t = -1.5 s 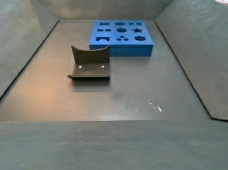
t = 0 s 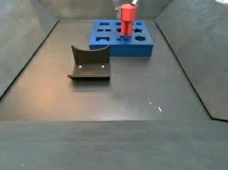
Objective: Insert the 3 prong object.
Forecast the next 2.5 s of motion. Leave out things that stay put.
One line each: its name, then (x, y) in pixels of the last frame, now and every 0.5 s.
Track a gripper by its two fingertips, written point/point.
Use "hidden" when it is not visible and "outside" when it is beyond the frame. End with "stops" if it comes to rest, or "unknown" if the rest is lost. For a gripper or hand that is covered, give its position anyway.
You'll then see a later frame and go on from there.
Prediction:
red three-prong peg: (128, 18) (127, 20) (126, 22) (125, 23) (124, 27) (125, 33)
robot gripper: (120, 18)/(133, 14) (119, 20)/(132, 16) (118, 22)/(130, 18) (116, 23)/(130, 19) (115, 27)/(130, 23) (117, 34)/(130, 30)

